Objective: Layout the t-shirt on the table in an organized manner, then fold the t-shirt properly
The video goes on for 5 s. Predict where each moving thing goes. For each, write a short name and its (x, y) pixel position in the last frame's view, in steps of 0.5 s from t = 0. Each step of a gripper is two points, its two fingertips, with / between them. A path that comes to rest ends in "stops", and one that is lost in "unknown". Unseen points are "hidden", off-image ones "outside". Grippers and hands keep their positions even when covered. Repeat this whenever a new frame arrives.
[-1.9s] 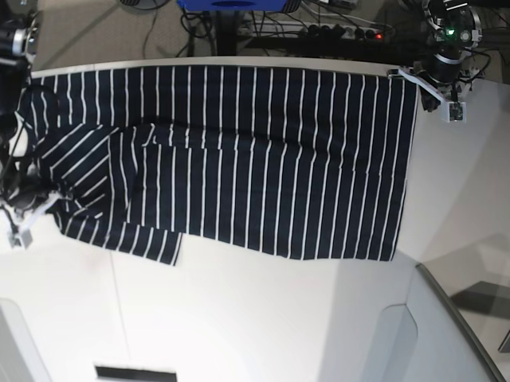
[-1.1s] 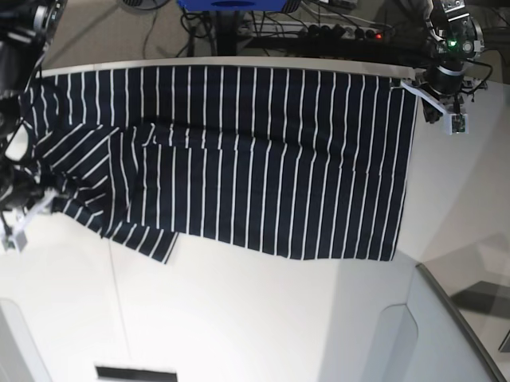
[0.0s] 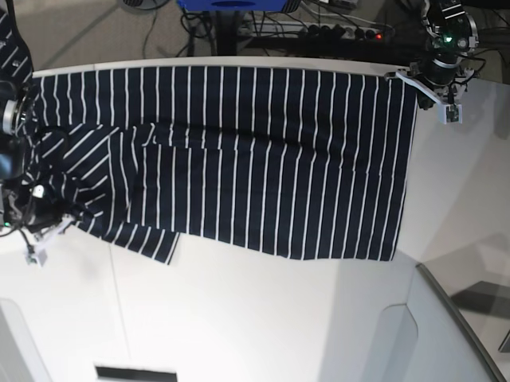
navy striped t-shirt: (228, 158) (228, 158) (228, 158) (228, 158) (228, 158) (227, 156) (219, 147) stops
robot's left gripper: (424, 105)/(424, 105) (427, 105)/(426, 105) (433, 148)/(432, 148) (434, 182)/(406, 189) (404, 210)/(390, 213) (407, 213)/(407, 213) (406, 157)/(405, 157) (453, 162)/(421, 163) (442, 206)/(414, 207) (419, 200)/(393, 201) (411, 204)/(385, 205)
robot's right gripper: (72, 225)/(61, 223) (68, 219)/(54, 218) (63, 220)/(61, 220) stops

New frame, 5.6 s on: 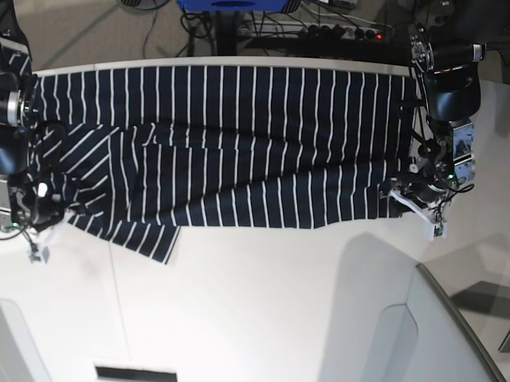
navy striped t-shirt: (221, 148) (221, 149) (221, 170) (218, 180) (214, 181) (214, 181) (218, 174) (224, 162) stops
robot's left gripper: (409, 204)/(388, 206) (394, 213)/(392, 213) (407, 271)/(406, 271) (409, 265)/(408, 265) (410, 253)/(409, 253) (368, 222)/(367, 222) (347, 168)/(346, 167) (356, 136)/(355, 136) (432, 199)/(417, 200) (417, 218)/(384, 226) (401, 226)/(379, 232)
robot's right gripper: (62, 218)/(60, 218) (62, 220)/(61, 220) (56, 257)/(54, 257) (53, 275)/(52, 275) (51, 257)/(50, 257) (53, 250)/(52, 250) (51, 245)/(50, 245) (57, 216)/(56, 216) stops

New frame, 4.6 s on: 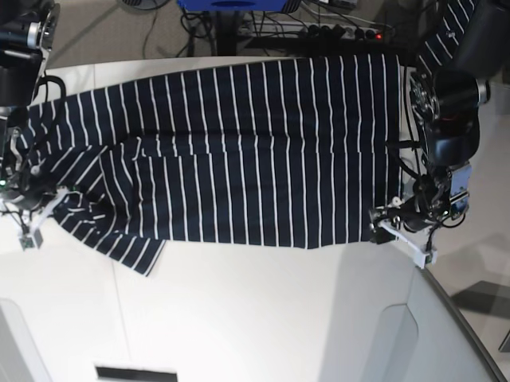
navy striped t-shirt: (226, 159) (226, 159) (226, 159) (226, 164) (218, 162) (210, 160) (198, 153) (193, 134) (191, 130) (188, 126) (187, 122)
robot's left gripper: (405, 224)/(372, 231) (397, 225)/(385, 229) (394, 223)/(392, 223) (404, 249)/(403, 249) (407, 236)/(405, 236) (407, 206)/(405, 206) (385, 144)/(384, 143) (415, 134)/(414, 134) (405, 116)/(404, 116) (387, 92)/(385, 92) (382, 84)/(381, 84)
robot's right gripper: (61, 217)/(60, 217) (60, 217)/(59, 217) (60, 217)/(58, 217) (58, 236)/(57, 236) (56, 250)/(54, 251) (43, 248)/(41, 248) (49, 229)/(47, 229) (17, 220)/(16, 219) (23, 193)/(22, 192) (13, 183)/(12, 182) (22, 162)/(21, 162)

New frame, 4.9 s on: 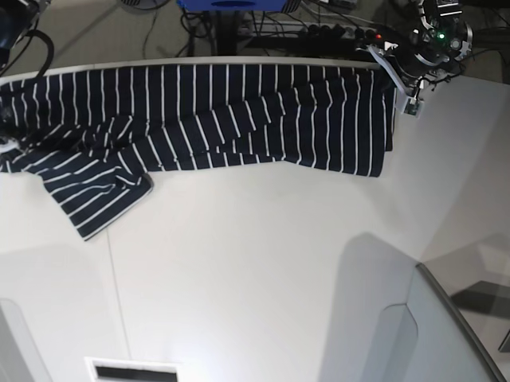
navy striped t-shirt: (187, 123) (187, 122) (187, 123) (205, 126) (215, 124) (215, 119) (216, 113) (216, 111) (215, 120) (214, 132) (218, 128)
robot's left gripper: (382, 85)/(380, 84) (405, 99)/(389, 95) (377, 123)/(353, 116) (375, 122)/(374, 122) (382, 101)/(381, 101) (399, 117)/(398, 117) (406, 119)/(406, 119) (423, 120)/(422, 120) (416, 118)/(415, 118) (412, 133)/(411, 133) (421, 133)/(420, 133)
robot's right gripper: (15, 163)/(14, 163) (21, 157)/(19, 156) (21, 156)/(20, 155) (29, 154)/(28, 153) (42, 162)/(41, 162) (33, 153)/(31, 153) (49, 120)/(48, 120) (39, 138)/(20, 135) (71, 114)/(52, 111) (65, 149)/(53, 146) (40, 172)/(13, 169)

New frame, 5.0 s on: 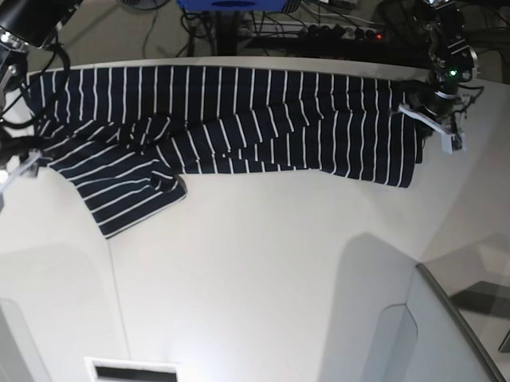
robot's left gripper: (421, 133)/(420, 133) (443, 133)/(442, 133) (460, 123)/(460, 123) (461, 124)/(461, 124) (456, 117)/(456, 118) (456, 123)/(455, 123) (457, 127)/(457, 127) (460, 128)/(459, 128) (460, 128)/(459, 128) (460, 133)/(459, 133) (460, 127)/(459, 128)
robot's right gripper: (40, 172)/(13, 169) (100, 218)/(75, 218) (99, 212)/(75, 210) (108, 222)/(88, 219) (96, 213)/(95, 213) (83, 220)/(83, 220) (98, 143)/(97, 143) (115, 91)/(115, 91) (122, 103)/(121, 104) (146, 117)/(123, 122) (140, 163)/(140, 163)

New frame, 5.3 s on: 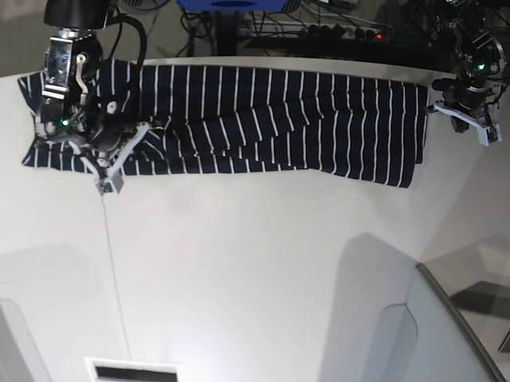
navy striped t-shirt: (226, 123) (226, 123) (225, 123) (234, 123) (272, 125) (275, 132) (269, 135) (266, 134) stops
robot's left gripper: (459, 128)/(458, 128) (455, 137)/(418, 138) (434, 131)/(400, 134) (399, 142)/(397, 142) (472, 151)/(470, 151) (409, 161)/(406, 161) (331, 158)/(328, 158) (299, 153)/(296, 152) (299, 154)/(296, 153) (262, 158)/(240, 146) (395, 165)/(394, 165)
robot's right gripper: (145, 152)/(145, 152) (137, 172)/(111, 178) (152, 156)/(108, 167) (150, 156)/(106, 166) (151, 146)/(107, 156) (151, 149)/(107, 159) (151, 148)/(107, 158) (151, 147)/(107, 157) (151, 147)/(107, 157) (151, 147)/(107, 157) (112, 157)/(75, 155)

